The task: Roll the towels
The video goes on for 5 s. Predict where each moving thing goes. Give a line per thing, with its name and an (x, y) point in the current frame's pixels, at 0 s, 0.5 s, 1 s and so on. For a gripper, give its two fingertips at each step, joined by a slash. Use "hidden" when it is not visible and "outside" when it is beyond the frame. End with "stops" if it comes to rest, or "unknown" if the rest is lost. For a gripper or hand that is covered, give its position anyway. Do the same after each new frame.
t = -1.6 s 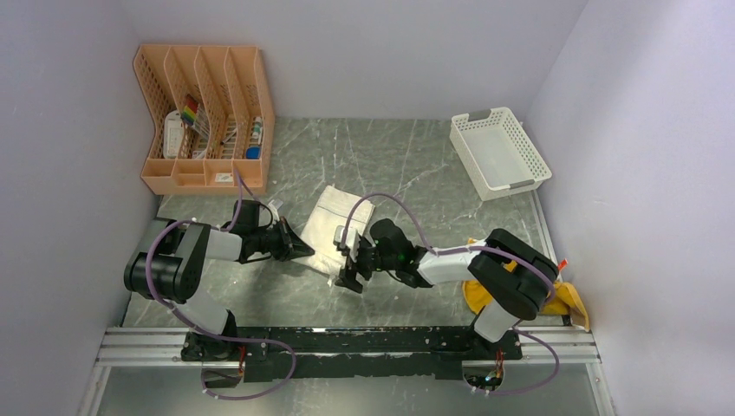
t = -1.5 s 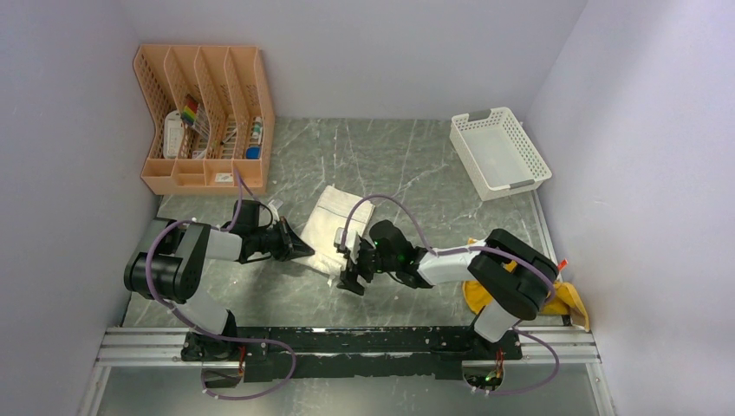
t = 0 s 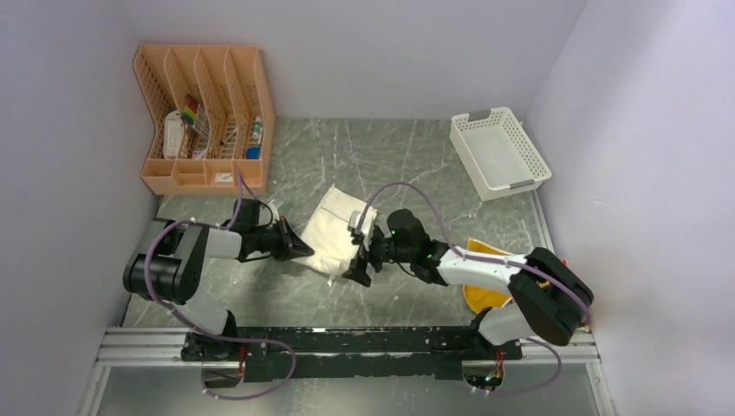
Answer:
robot's left gripper: (312, 251)/(312, 251) (311, 251)/(311, 251) (310, 251)/(310, 251) (310, 251)/(310, 251) (309, 251)/(309, 251) (308, 250)/(308, 250) (301, 246)/(301, 246) stops
robot's right gripper: (342, 274)/(351, 243) (312, 253)/(324, 228) (322, 275)/(334, 253) (328, 278)/(335, 264) (336, 269)/(339, 264) (337, 274)/(338, 273) (342, 278)/(342, 277) (332, 278)/(347, 273) (331, 262)/(349, 230) (307, 288)/(312, 255) (316, 283)/(319, 257)

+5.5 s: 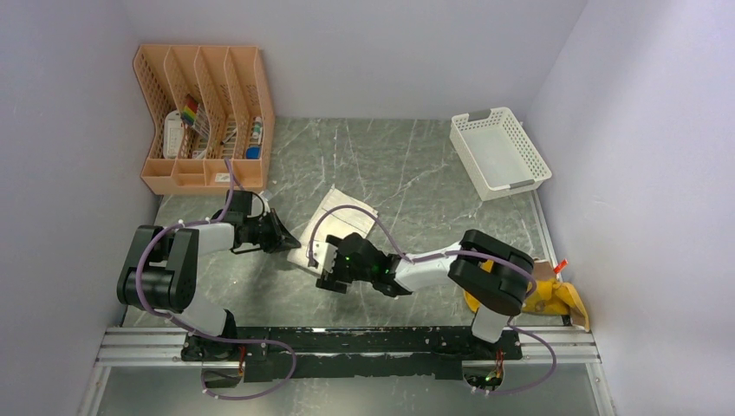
robot's left gripper: (298, 243)/(298, 243) (298, 244)/(298, 244) (299, 244)/(299, 244) (300, 244)/(300, 244) (300, 244)/(300, 244) (301, 244)/(301, 244) (302, 243)/(302, 243) (301, 241)/(301, 241) (276, 190)/(276, 189) (285, 217)/(286, 217) (310, 227)/(310, 226)
robot's right gripper: (324, 279)/(331, 251) (314, 269)/(323, 235) (314, 284)/(317, 257) (329, 284)/(335, 259) (324, 276)/(332, 246) (312, 280)/(317, 256) (323, 287)/(328, 265) (325, 277)/(328, 266) (326, 269)/(328, 264) (336, 257)/(338, 256) (344, 248)/(345, 249)

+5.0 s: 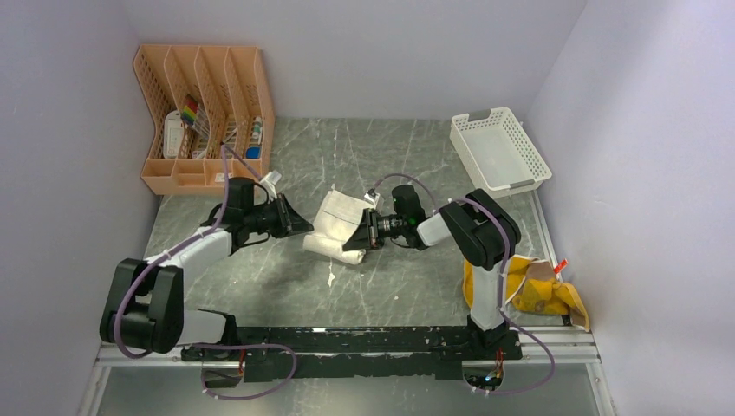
white towel: (340, 228) (340, 228) (340, 228) (340, 227) (341, 226) (342, 225) (342, 223) (342, 221) (343, 218) (344, 215) (345, 212)
robot's left gripper: (312, 227)/(313, 227) (324, 232)/(325, 232) (328, 242)/(328, 242) (330, 237)/(330, 237) (332, 236)/(332, 236) (333, 234)/(333, 234) (333, 221)/(333, 221) (308, 185)/(310, 184) (324, 211)/(326, 210) (335, 215)/(337, 214) (340, 202)/(341, 201)
robot's right gripper: (344, 248)/(345, 249) (344, 251)/(345, 252) (343, 250)/(346, 252) (342, 224)/(354, 219) (335, 248)/(345, 224) (339, 267)/(345, 243) (341, 251)/(346, 241) (344, 241)/(349, 235) (344, 234)/(349, 231) (340, 229)/(352, 222) (332, 228)/(343, 204)

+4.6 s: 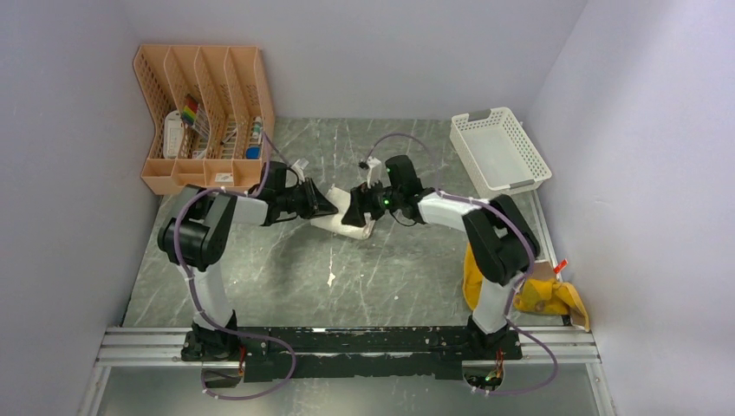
white towel: (345, 214) (346, 211) (346, 209) (347, 204) (348, 202) (348, 199) (350, 196) (351, 191) (353, 189) (360, 177) (420, 104)
robot's left gripper: (337, 211)/(338, 210) (340, 201)/(341, 200) (340, 190)/(341, 189) (319, 173)/(321, 172) (334, 197)/(336, 196) (339, 188)/(341, 187) (344, 182)/(346, 181) (348, 175)/(349, 174) (349, 171)/(350, 171) (316, 153)/(318, 151) (278, 128)/(280, 127)
robot's right gripper: (341, 222)/(356, 211) (338, 233)/(348, 211) (344, 231)/(351, 213) (347, 213)/(353, 205) (349, 203)/(353, 200) (350, 197)/(360, 190) (336, 200)/(348, 175) (347, 206)/(357, 181) (350, 195)/(360, 173) (362, 175)/(363, 173) (421, 115)/(425, 112)

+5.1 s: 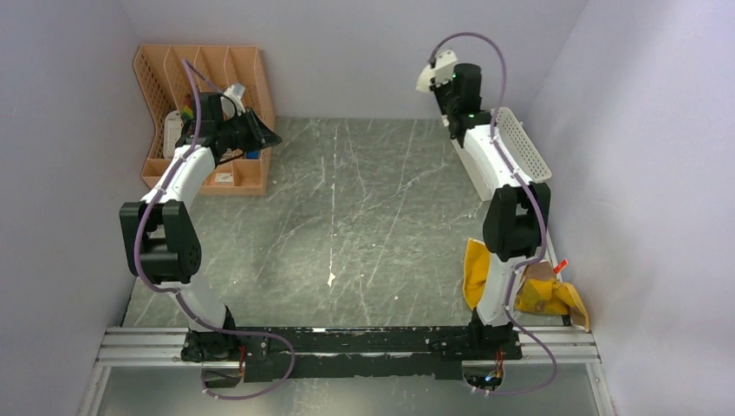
white towel: (438, 83) (475, 113) (475, 126) (474, 126) (470, 122) (472, 130) (475, 140) (473, 141) (470, 141) stops
white plastic basket: (500, 152) (500, 152) (499, 151) (494, 149) (493, 149) (493, 149) (493, 149) (488, 148) (484, 147) stops
robot's left gripper: (279, 141)/(281, 139) (278, 154)/(281, 153) (278, 159)/(281, 158) (278, 161)/(281, 160) (278, 162)/(281, 161) (279, 165)/(282, 164) stops
robot's right gripper: (444, 96)/(449, 94) (485, 127)/(490, 126) (473, 145)/(478, 144) (466, 141)/(477, 139) (470, 125)/(482, 123) (467, 125)/(481, 123) (467, 124)/(481, 122) (486, 133)/(488, 134) (467, 139)/(468, 139) (465, 130)/(481, 132) (425, 131)/(441, 125)

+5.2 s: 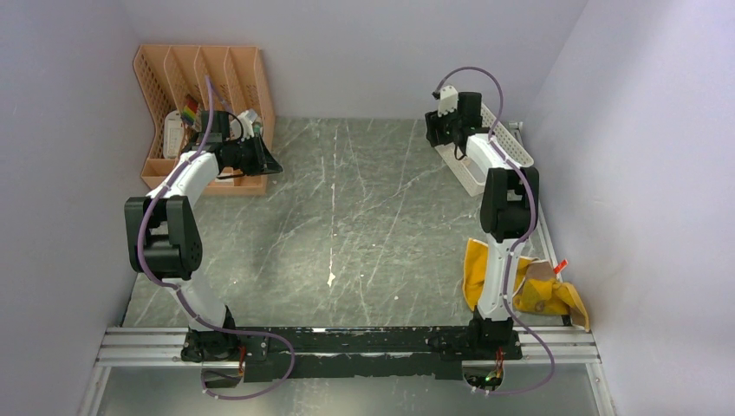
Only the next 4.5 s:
yellow towel: (523, 285) (523, 285) (523, 285) (523, 285) (523, 285) (523, 285) (523, 285) (523, 285) (481, 264) (389, 216)
robot's left gripper: (280, 170)/(283, 169) (281, 170)/(283, 169) (281, 170)/(283, 169) (281, 170)/(283, 170) (282, 170)/(284, 169) (309, 168)/(312, 168) (429, 237)/(440, 242) (466, 239)/(479, 245) (467, 256)/(467, 256) (347, 173)/(347, 173)
robot's right gripper: (427, 137)/(441, 131) (433, 142)/(441, 139) (442, 136)/(443, 135) (451, 129)/(453, 129) (462, 115)/(496, 122) (471, 208)/(500, 232) (526, 185)/(553, 217) (529, 182)/(557, 214) (528, 179)/(557, 211) (511, 170)/(541, 195)

